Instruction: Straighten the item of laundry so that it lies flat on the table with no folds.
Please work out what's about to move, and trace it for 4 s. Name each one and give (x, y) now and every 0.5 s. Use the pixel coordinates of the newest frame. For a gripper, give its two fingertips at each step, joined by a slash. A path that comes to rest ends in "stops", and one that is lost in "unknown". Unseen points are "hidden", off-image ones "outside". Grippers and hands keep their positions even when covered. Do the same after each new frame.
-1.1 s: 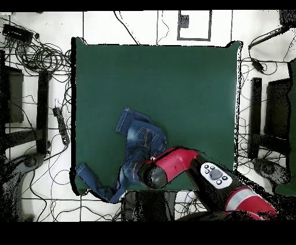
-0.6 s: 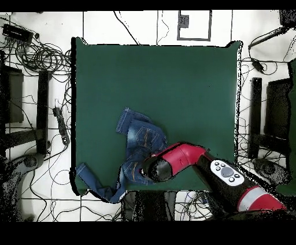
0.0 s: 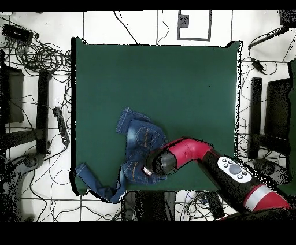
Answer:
blue denim jeans: (135, 156) (135, 155) (135, 155) (135, 153) (136, 149) (137, 143) (138, 139) (138, 136) (138, 132)
gripper: (146, 165)/(146, 165) (146, 163)/(146, 163) (147, 162)/(147, 162) (148, 156)/(148, 156) (152, 143)/(152, 143) (154, 136)/(154, 136) (154, 132)/(154, 132) (154, 126)/(154, 126) (154, 123)/(154, 123)

